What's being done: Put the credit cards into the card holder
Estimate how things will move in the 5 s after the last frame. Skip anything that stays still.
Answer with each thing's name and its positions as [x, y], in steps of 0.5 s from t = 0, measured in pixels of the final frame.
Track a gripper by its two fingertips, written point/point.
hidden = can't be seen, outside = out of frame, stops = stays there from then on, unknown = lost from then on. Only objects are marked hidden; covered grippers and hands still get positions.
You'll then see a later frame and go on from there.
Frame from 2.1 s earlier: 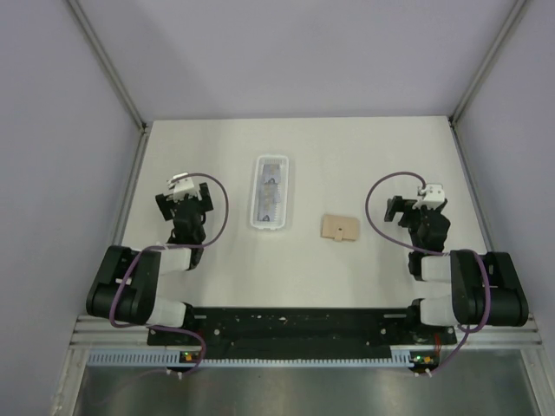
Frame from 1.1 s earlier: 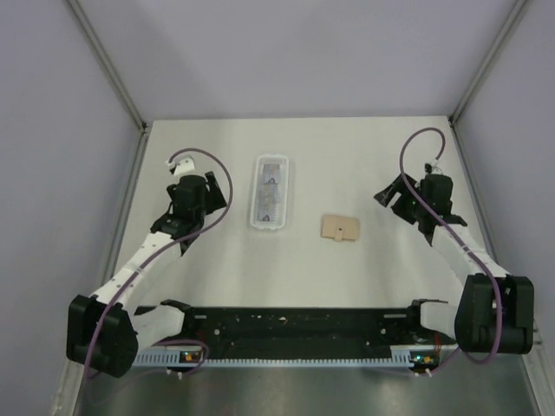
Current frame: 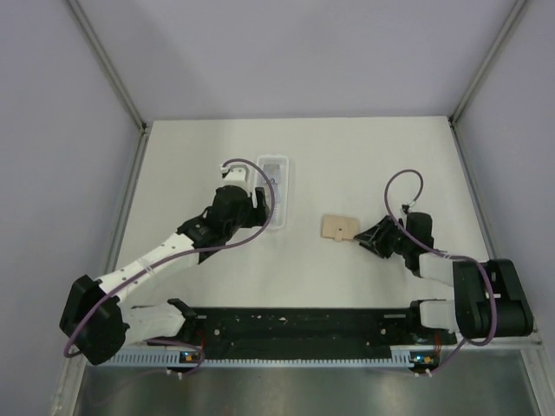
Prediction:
tan card holder with blue sleeves: [340, 228] [339, 227] [336, 225] [330, 232] [313, 246] [319, 240] stops
robot's left gripper: [243, 209]/[267, 209] [246, 210]/[270, 210] [248, 210]/[272, 211] [275, 200]/[296, 207] [277, 203]/[297, 212] [283, 210]/[297, 217] [303, 214]/[303, 214] [300, 218]/[300, 218] [300, 230]/[300, 230] [304, 247]/[304, 247] [300, 255]/[301, 255]
robot's right gripper: [355, 237]/[359, 242] [353, 236]/[354, 238] [352, 233]/[352, 233] [346, 234]/[346, 234] [333, 238]/[334, 238] [343, 233]/[348, 235] [352, 242]/[353, 242] [349, 247]/[349, 247] stops

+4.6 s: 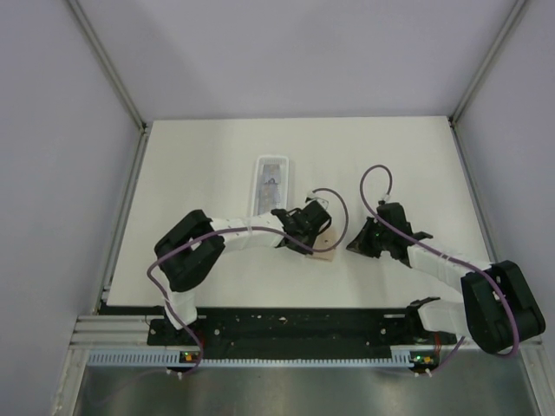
robot's left gripper: [305, 249]/[305, 249] [299, 254]/[301, 255] [283, 239]/[309, 243] [274, 236]/[293, 236] [286, 239]/[293, 239] [285, 241]/[290, 241] stops
robot's right gripper: [347, 247]/[347, 247] [344, 245]/[348, 247] [338, 238]/[342, 240] [332, 240]/[342, 243] [330, 239]/[342, 242] [322, 240]/[336, 241] [322, 242]/[335, 243] [320, 240]/[333, 241] [325, 241]/[330, 242] [328, 241]/[329, 241] [328, 238]/[329, 238]

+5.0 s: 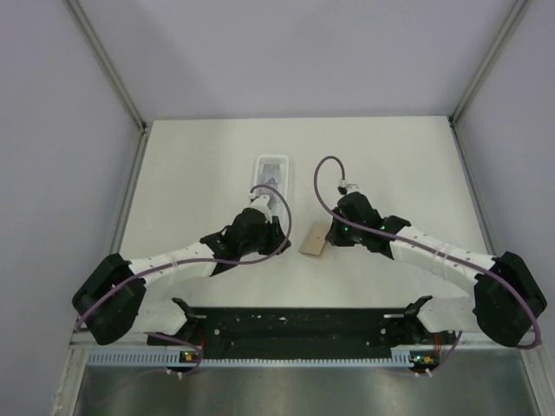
tan card holder with blue sleeves: [316, 239] [317, 243] [315, 245] [312, 246] [311, 247] [311, 247] [311, 247] [308, 247] [306, 248] [304, 249] [302, 251]
robot's left gripper: [284, 243]/[290, 243] [287, 244]/[293, 245] [292, 247]/[299, 248] [287, 243]/[295, 245] [297, 235]/[304, 237] [309, 241]/[312, 242] [316, 234]/[316, 234] [315, 234]/[315, 234] [315, 237]/[315, 237] [313, 240]/[313, 240] [305, 247]/[305, 247]

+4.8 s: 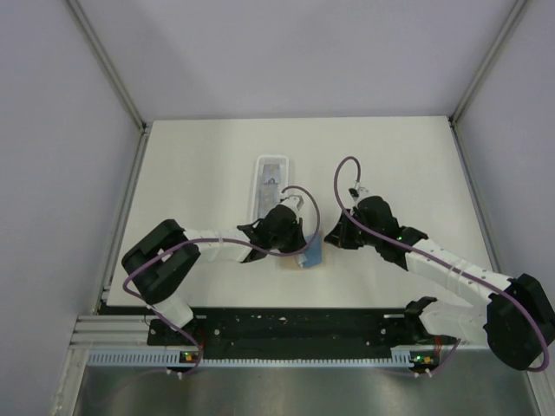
tan card holder with blue sleeves: [302, 250] [303, 252] [304, 253] [304, 254] [305, 255] [304, 255] [304, 255] [312, 255] [320, 255] stops
robot's left gripper: [306, 246]/[306, 246] [303, 248]/[303, 248] [303, 249]/[303, 249] [303, 249]/[303, 249] [302, 249]/[302, 249] [291, 255]/[291, 255] [280, 256]/[280, 256] [279, 262]/[279, 262] [288, 254]/[288, 254] [300, 220]/[300, 220] [325, 233]/[325, 233]
robot's right gripper: [327, 238]/[327, 238] [329, 239]/[338, 240] [332, 236]/[334, 236] [318, 244]/[318, 244] [319, 252]/[319, 252] [320, 252]/[320, 252] [320, 252]/[320, 252] [328, 251]/[328, 251] [345, 257]/[345, 257] [346, 253]/[346, 253] [346, 250]/[347, 250]

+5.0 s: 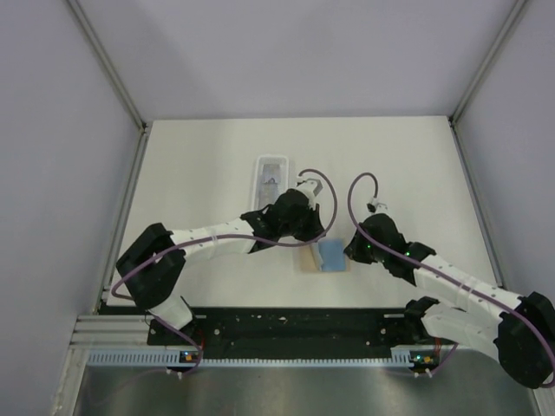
robot's left gripper: [324, 233]/[324, 233] [333, 241]/[333, 241] [318, 256]/[318, 256] [308, 261]/[308, 261] [319, 248]/[319, 248] [332, 253]/[332, 253] [335, 256]/[335, 256] [331, 259]/[331, 259] [325, 259]/[325, 259] [315, 260]/[315, 260] [314, 261]/[314, 261]

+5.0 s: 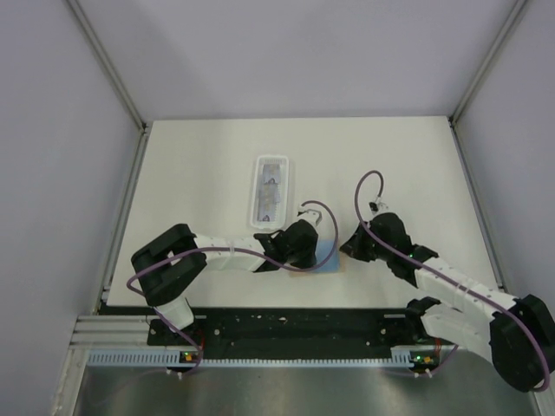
tan card holder with blue sleeves: [316, 257] [316, 257] [316, 257] [316, 257] [316, 257] [316, 257] [323, 257] [329, 257] stops
robot's left gripper: [314, 261]/[314, 261] [314, 261]/[314, 261] [314, 261]/[314, 261] [306, 262]/[306, 262] [280, 252]/[280, 252] [308, 242]/[308, 242] [308, 257]/[308, 257] [304, 261]/[304, 261] [302, 256]/[302, 256] [327, 241]/[327, 241] [327, 256]/[327, 256]
robot's right gripper: [341, 248]/[341, 248] [325, 255]/[325, 255] [324, 255]/[324, 255] [328, 254]/[328, 254] [328, 254]/[328, 254] [328, 254]/[328, 254] [332, 254]/[332, 254] [348, 254]/[348, 254] [345, 245]/[345, 245] [340, 245]/[340, 245] [333, 252]/[333, 252]

